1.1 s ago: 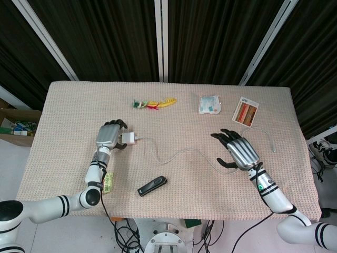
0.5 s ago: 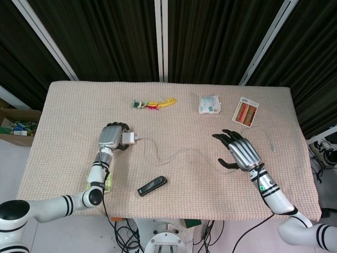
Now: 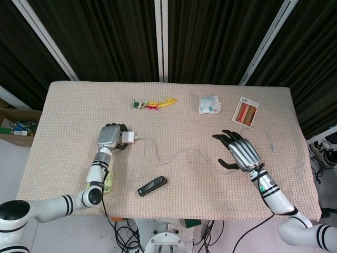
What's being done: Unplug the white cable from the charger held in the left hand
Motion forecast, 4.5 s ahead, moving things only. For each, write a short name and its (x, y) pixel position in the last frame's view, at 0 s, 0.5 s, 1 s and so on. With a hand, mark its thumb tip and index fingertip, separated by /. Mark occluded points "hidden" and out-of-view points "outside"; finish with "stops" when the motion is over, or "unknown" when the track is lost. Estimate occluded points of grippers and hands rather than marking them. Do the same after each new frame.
white charger block: (128, 138) (136, 134) (151, 132) (160, 134) (161, 133) (161, 133) (154, 133) (142, 133) (138, 135) (137, 134)
white cable: (210, 153) (213, 152) (219, 151) (221, 151) (222, 151) (222, 151) (224, 151) (227, 151) (226, 154) (224, 155)
left robot hand: (127, 144)/(127, 131) (135, 142)/(134, 128) (149, 140)/(150, 126) (157, 141)/(158, 127) (159, 140)/(160, 126) (159, 141)/(160, 126) (152, 140)/(152, 126) (139, 140)/(141, 125) (119, 139)/(121, 121) (96, 136)/(97, 114)
right robot hand: (219, 159)/(212, 136) (209, 158)/(203, 138) (183, 143)/(180, 130) (171, 138)/(171, 128) (171, 137)/(171, 130) (171, 137)/(171, 131) (178, 135)/(178, 130) (190, 135)/(189, 126) (204, 135)/(203, 113) (222, 132)/(222, 101)

